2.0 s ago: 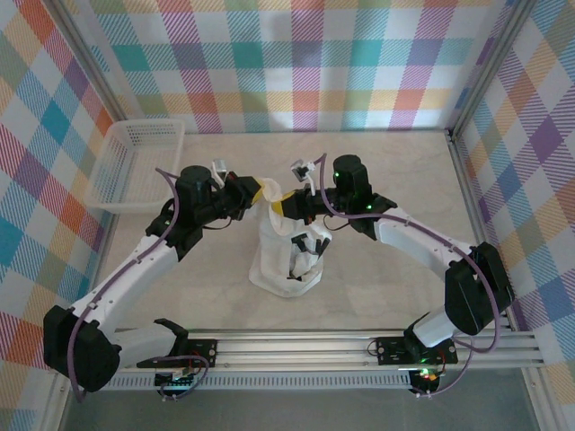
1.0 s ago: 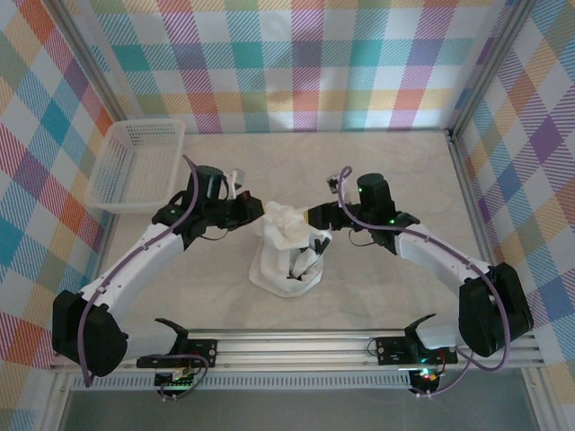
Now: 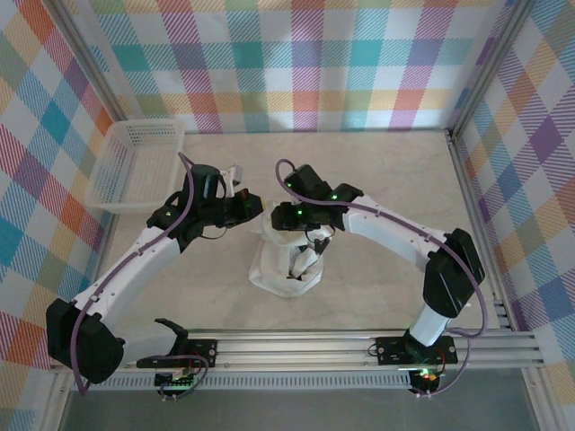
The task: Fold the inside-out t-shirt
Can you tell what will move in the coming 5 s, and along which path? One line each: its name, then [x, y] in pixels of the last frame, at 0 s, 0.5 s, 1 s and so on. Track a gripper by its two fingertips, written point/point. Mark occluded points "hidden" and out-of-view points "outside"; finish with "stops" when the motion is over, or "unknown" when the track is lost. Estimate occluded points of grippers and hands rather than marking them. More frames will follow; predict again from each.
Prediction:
white t-shirt with black print: [288, 251] [284, 240] [286, 250] [271, 264] [271, 265] [275, 254] [319, 223] [313, 230] [310, 231] stops
robot's left gripper: [264, 206]/[265, 206] [220, 189]/[220, 189] [214, 190]/[218, 188] [181, 185]/[195, 177] [278, 217]/[300, 218] [252, 218]/[252, 218] [194, 208]/[196, 207] [215, 201]/[229, 197] [279, 225]/[300, 224] [280, 219]/[280, 219] [285, 197]/[285, 197]
robot's right gripper: [277, 222]/[290, 222] [317, 191]/[317, 191] [281, 195]/[282, 195] [250, 224]/[262, 218] [316, 216]/[331, 220] [331, 190]/[331, 190] [341, 160]/[341, 160] [280, 205]/[292, 205] [317, 221]/[331, 220] [326, 207]/[326, 207] [320, 221]/[336, 217]

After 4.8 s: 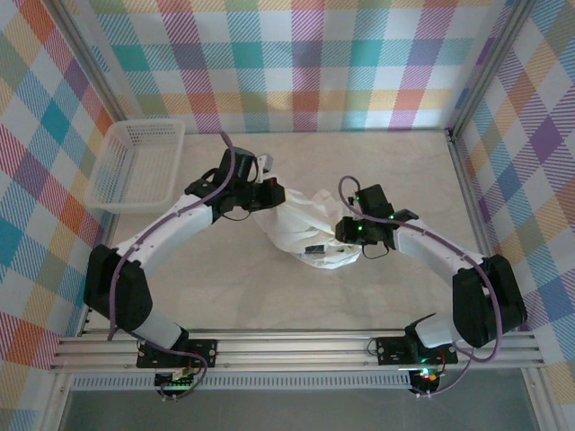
white t-shirt with black print: [309, 227] [305, 229] [300, 231] [299, 232] [303, 232] [309, 231] [302, 222] [302, 217] [308, 219] [305, 220] [301, 222]
robot's left gripper: [283, 196]/[284, 196] [275, 211]/[275, 211] [241, 251]/[253, 251] [244, 235]/[267, 233] [229, 236]/[250, 230] [259, 236]/[277, 229] [247, 181]/[249, 180] [284, 206]/[303, 212] [306, 194]/[307, 194] [301, 186]/[302, 186] [298, 185]/[298, 184]
robot's right gripper: [339, 233]/[346, 234] [299, 206]/[313, 193] [309, 250]/[309, 250] [291, 255]/[303, 235] [300, 232]/[300, 232] [310, 217]/[310, 217] [303, 169]/[303, 169] [303, 167]/[304, 167] [311, 170]/[311, 171] [320, 184]/[332, 184] [309, 200]/[316, 196]

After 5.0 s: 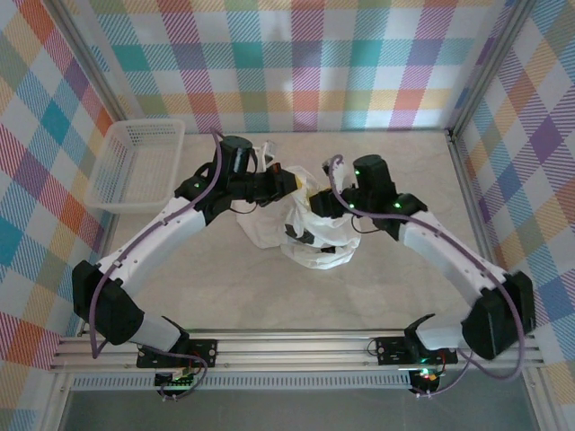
white t-shirt with black print: [301, 222] [300, 224] [302, 226] [302, 226] [300, 227] [302, 230] [300, 233] [298, 235] stops
robot's left gripper: [298, 185]/[299, 185] [259, 184]/[268, 178] [286, 208]/[297, 206] [278, 181]/[278, 181] [280, 191]/[280, 191] [279, 205]/[279, 205] [248, 214]/[254, 214] [253, 230]/[269, 234] [271, 229]/[271, 229] [261, 248]/[261, 248] [267, 231]/[267, 231]
robot's right gripper: [309, 200]/[317, 196] [302, 185]/[302, 185] [304, 186]/[304, 186] [327, 176]/[327, 176] [314, 196]/[323, 189] [280, 224]/[282, 213] [306, 204]/[306, 203] [293, 232]/[293, 232] [291, 233]/[291, 233] [296, 271]/[305, 262] [272, 249]/[277, 243]

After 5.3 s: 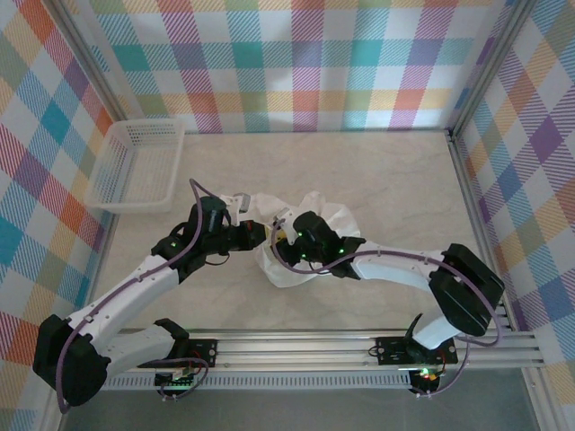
robot's left gripper: [266, 231]/[266, 231] [259, 218]/[260, 218] [253, 220]/[261, 221] [248, 241]/[261, 239] [254, 239]/[255, 239] [261, 228]/[261, 228] [266, 229]/[266, 229] [235, 215]/[235, 215] [238, 220]/[238, 220] [298, 226]/[298, 225] [287, 218]/[299, 219]
robot's right gripper: [273, 245]/[278, 240] [281, 234]/[281, 234] [283, 241]/[283, 241] [282, 239]/[282, 239] [285, 238]/[285, 238] [308, 239]/[310, 239] [291, 233]/[302, 229] [300, 224]/[300, 224] [316, 206]/[316, 206] [345, 245]/[351, 246] [341, 234]/[354, 232]

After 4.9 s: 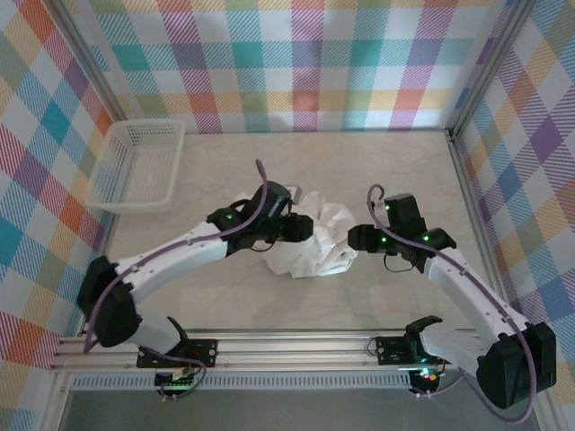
white t-shirt with black print: [302, 233] [300, 233] [300, 233] [299, 235] [298, 237] [298, 237] [299, 236] [299, 236] [298, 233] [295, 212] [302, 214]
robot's left gripper: [297, 225]/[309, 226] [240, 232]/[253, 231] [243, 252]/[260, 243] [273, 238]/[274, 238] [256, 231]/[260, 229] [257, 237]/[258, 237] [258, 235]/[259, 235] [258, 235]/[259, 235] [257, 230]/[257, 230] [276, 135]/[276, 135] [260, 186]/[276, 183]
robot's right gripper: [350, 238]/[363, 238] [313, 242]/[324, 227] [304, 228]/[304, 228] [320, 241]/[320, 241] [311, 274]/[315, 267] [299, 284]/[306, 278] [299, 296]/[309, 286] [296, 293]/[302, 288] [298, 260]/[298, 260] [287, 219]/[287, 219] [332, 179]/[332, 179]

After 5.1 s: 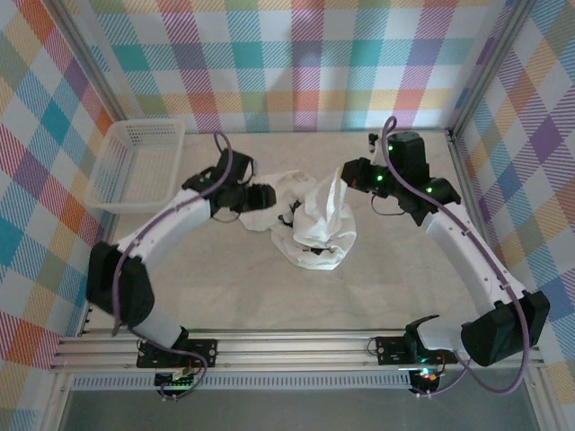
white t-shirt with black print: [304, 215] [306, 213] [320, 188] [331, 162] [314, 208] [312, 210] [309, 212] stops
robot's left gripper: [258, 203]/[273, 200] [288, 259]/[303, 260] [262, 190]/[262, 190] [206, 130]/[206, 130] [231, 139]/[232, 139] [231, 185]/[239, 181] [267, 249]/[270, 246] [269, 248]/[275, 242] [265, 254]/[272, 247] [272, 252]/[277, 246] [274, 247]/[274, 247]
robot's right gripper: [341, 172]/[341, 172] [358, 162]/[359, 162] [409, 113]/[409, 113] [473, 60]/[473, 61] [417, 95]/[417, 95] [389, 157]/[389, 157] stops

